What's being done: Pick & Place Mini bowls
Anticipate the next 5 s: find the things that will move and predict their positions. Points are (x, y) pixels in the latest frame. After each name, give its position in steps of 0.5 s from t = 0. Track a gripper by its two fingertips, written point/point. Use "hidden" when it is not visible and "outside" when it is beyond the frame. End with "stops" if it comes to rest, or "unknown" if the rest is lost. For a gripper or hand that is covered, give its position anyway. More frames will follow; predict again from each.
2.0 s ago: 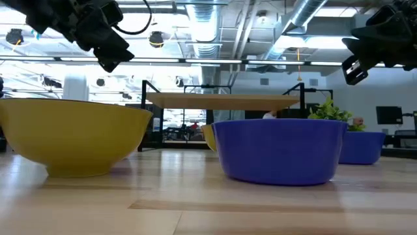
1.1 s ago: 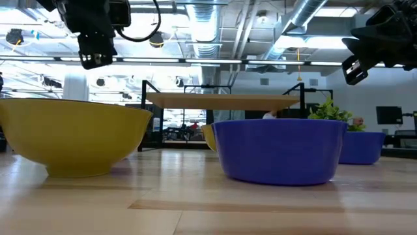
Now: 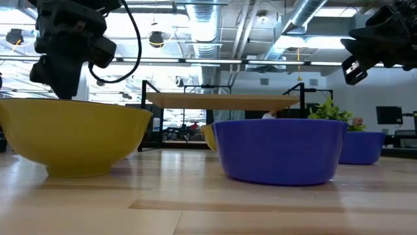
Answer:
small blue bowl: hidden hidden hidden hidden hidden hidden hidden hidden (149, 14) (187, 10) (203, 20)
robot's left gripper: (66, 93)/(70, 84) (66, 115)/(71, 111) (64, 125)/(73, 119) (73, 138)/(84, 132) (76, 137)/(86, 132) (78, 136)/(85, 133) (83, 134)/(84, 134) (83, 113)/(83, 113) (128, 33)/(128, 33) (184, 7)/(184, 7) (191, 34)/(191, 34)

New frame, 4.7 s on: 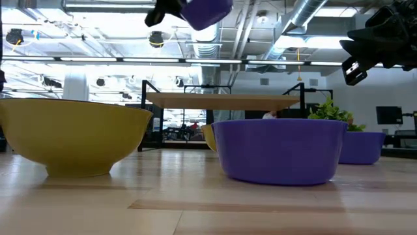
small blue bowl: (207, 7) (200, 29) (194, 51) (188, 73) (182, 80) (182, 85) stops
robot's left gripper: (191, 18)/(191, 18) (191, 40)/(191, 40) (181, 59)/(181, 59) (176, 75)/(176, 75) (173, 82)/(173, 82) (174, 88)/(174, 88) (173, 89)/(173, 88) (172, 89)/(173, 88) (170, 87)/(174, 84) (166, 63)/(170, 59) (167, 33)/(170, 27)

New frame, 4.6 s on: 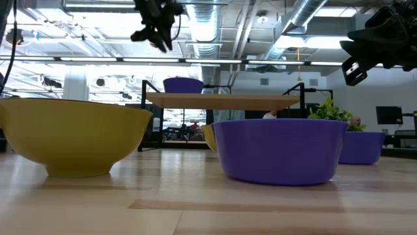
robot's left gripper: (167, 55)/(171, 51) (164, 35)/(166, 29) (177, 21)/(178, 13) (174, 20)/(172, 11) (153, 34)/(151, 26) (137, 47)/(134, 39) (131, 40)/(127, 30) (120, 24)/(113, 14) (108, 30)/(101, 20) (99, 27)/(90, 17) (99, 27)/(90, 18)
robot's right gripper: (347, 37)/(341, 43) (347, 36)/(341, 42) (349, 16)/(342, 23) (343, 9)/(337, 17) (338, 13)/(333, 21) (336, 11)/(331, 19) (334, 12)/(330, 20) outside/(334, 6) (323, 7)/(320, 14) (305, 19)/(303, 26) (315, 15)/(312, 24)

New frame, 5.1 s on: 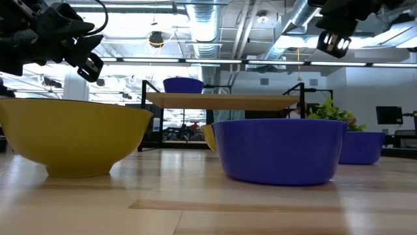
small blue bowl: (352, 148) (352, 148) (352, 148) (352, 148) (352, 148) (352, 148) (352, 148) (347, 142) (339, 136) (321, 91) (276, 35)
robot's left gripper: (99, 28)/(90, 18) (99, 28)/(90, 18) (99, 28)/(90, 18) (100, 30)/(91, 20) (103, 43)/(95, 32) (104, 38)/(95, 28) stops
robot's right gripper: (322, 15)/(319, 25) (330, 48)/(328, 57) (350, 83)/(351, 89) (385, 88)/(378, 94) (383, 100)/(365, 111) (374, 121)/(355, 128) (370, 143)/(356, 145) (363, 140)/(362, 140) (347, 117)/(347, 117) (336, 68)/(336, 68) (292, 12)/(292, 12)

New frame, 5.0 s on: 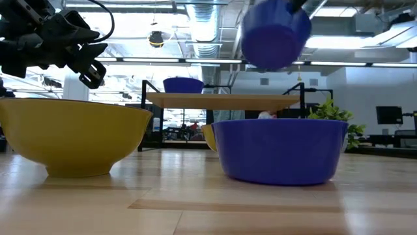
small blue bowl: (276, 35) (251, 32) (226, 30) (201, 28) (187, 50) (186, 63) (184, 64) (183, 65) (183, 67) (183, 69) (184, 72)
robot's right gripper: (292, 12)/(292, 12) (253, 4)/(253, 4) (235, 12)/(235, 12) (207, 23)/(207, 23) (191, 45)/(191, 45) (195, 65)/(195, 65) (190, 60)/(190, 60) (193, 63)/(193, 63) (192, 66)/(192, 66) (190, 64)/(190, 64) (195, 68)/(194, 67)

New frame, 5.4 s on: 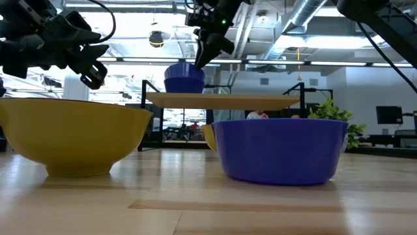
small blue bowl: (184, 75) (184, 75) (184, 80) (184, 84) stops
robot's left gripper: (106, 37)/(97, 27) (106, 38)/(97, 28) (106, 38)/(97, 28) (106, 38)/(97, 28) (106, 39)/(97, 29) (107, 39)/(98, 29) (107, 39)/(98, 29) (108, 35)/(99, 24) (122, 39)/(115, 28) (156, 34)/(152, 23) (174, 6)/outside
robot's right gripper: (197, 67)/(196, 66) (192, 56)/(192, 55) (191, 67)/(191, 67) (185, 56)/(185, 56) (217, 47)/(217, 47) (237, 14)/(237, 14) outside (286, 9)/(286, 9) (323, 7)/(323, 7) (346, 18)/(346, 18) (341, 29)/(341, 29)

